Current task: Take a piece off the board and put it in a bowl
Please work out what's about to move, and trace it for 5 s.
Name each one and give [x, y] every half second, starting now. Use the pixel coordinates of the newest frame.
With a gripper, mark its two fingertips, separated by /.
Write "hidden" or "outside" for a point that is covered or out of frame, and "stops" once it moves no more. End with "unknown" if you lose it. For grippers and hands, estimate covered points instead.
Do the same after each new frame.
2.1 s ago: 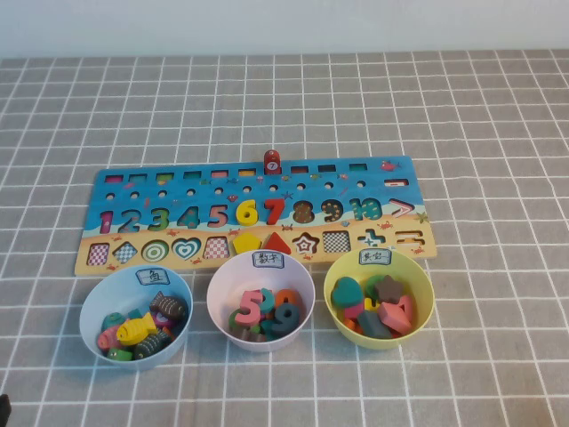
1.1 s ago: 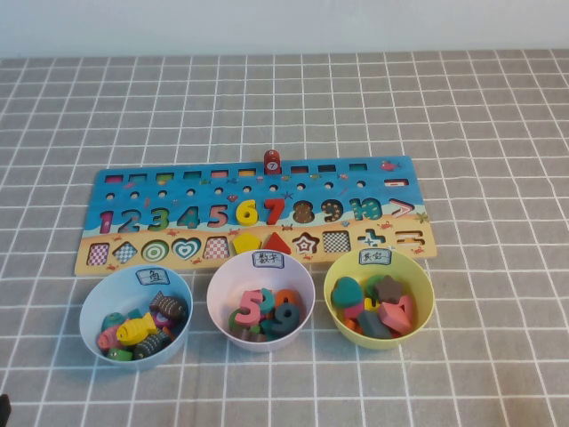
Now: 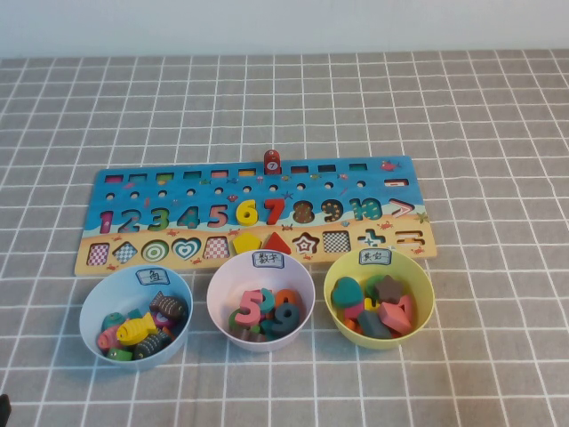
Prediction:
robot's right gripper: outside [566, 220]/[566, 220] [404, 144]/[404, 144] [266, 169]/[266, 169] [230, 167]/[235, 166] [269, 169]/[285, 165] [267, 167]/[295, 162] [266, 169]/[294, 165] [264, 171]/[296, 165] [258, 164]/[291, 160] [258, 170]/[290, 166]

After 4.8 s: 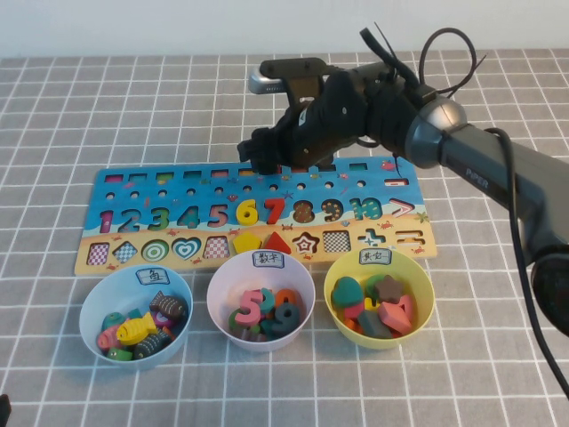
robot's right gripper: [257, 164]/[290, 160] [256, 163]/[287, 160] [251, 157]/[281, 153] [253, 167]/[282, 162] [254, 172]/[283, 168] [253, 172]/[282, 168] [252, 165]/[281, 162] [257, 163]/[280, 160] [264, 166]/[281, 163] [267, 166]/[282, 164] [268, 150]/[283, 148]

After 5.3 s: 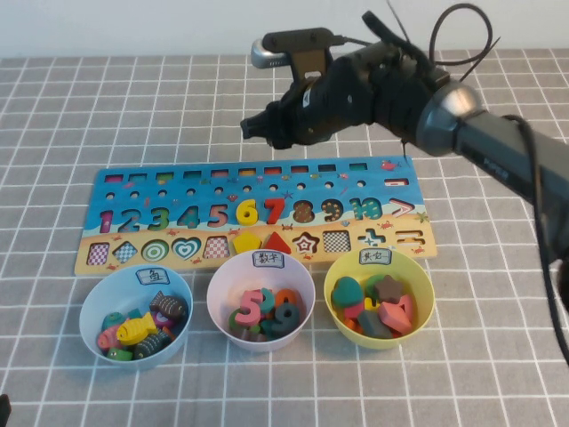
robot's right gripper: [272, 136]/[288, 133] [288, 156]/[306, 152] [206, 251]/[224, 241] [143, 334]/[163, 321] [134, 324]/[153, 312] [143, 319]/[161, 307] [142, 324]/[169, 307] [124, 303]/[163, 281] [205, 306]/[206, 305] [345, 335]/[345, 335] [491, 396]/[491, 396]

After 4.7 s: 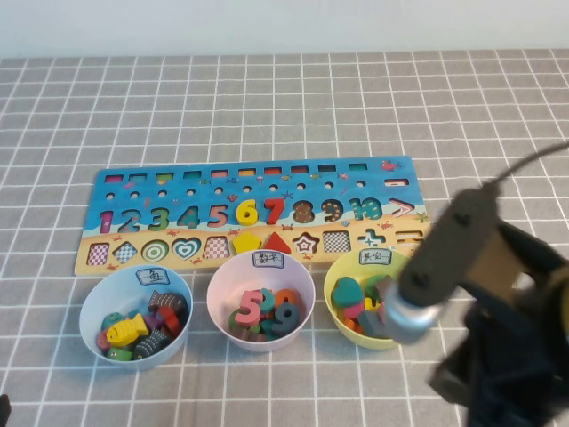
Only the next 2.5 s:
robot's right gripper: [437, 383]/[438, 382] [486, 391]/[487, 391] outside outside outside outside

